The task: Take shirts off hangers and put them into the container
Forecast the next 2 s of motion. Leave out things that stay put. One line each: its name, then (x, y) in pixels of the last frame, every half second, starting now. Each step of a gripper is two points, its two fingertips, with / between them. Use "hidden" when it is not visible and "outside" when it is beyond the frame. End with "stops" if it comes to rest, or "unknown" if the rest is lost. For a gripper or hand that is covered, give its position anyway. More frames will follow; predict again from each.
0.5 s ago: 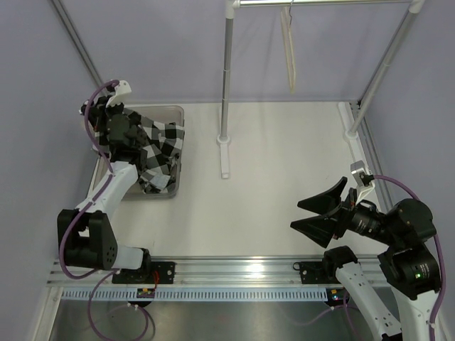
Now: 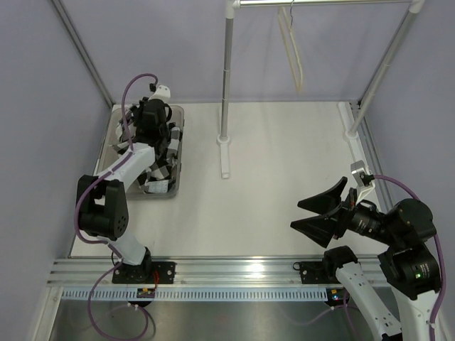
robot's left gripper: (136, 113)/(136, 113) (154, 133)/(154, 133) (152, 157)/(170, 152) (151, 117)/(179, 113) (209, 185)/(231, 192)
robot's right gripper: (292, 222)/(298, 202) (293, 222)/(299, 202) (295, 222)/(302, 202) (292, 207)/(303, 193) (276, 201)/(289, 201)

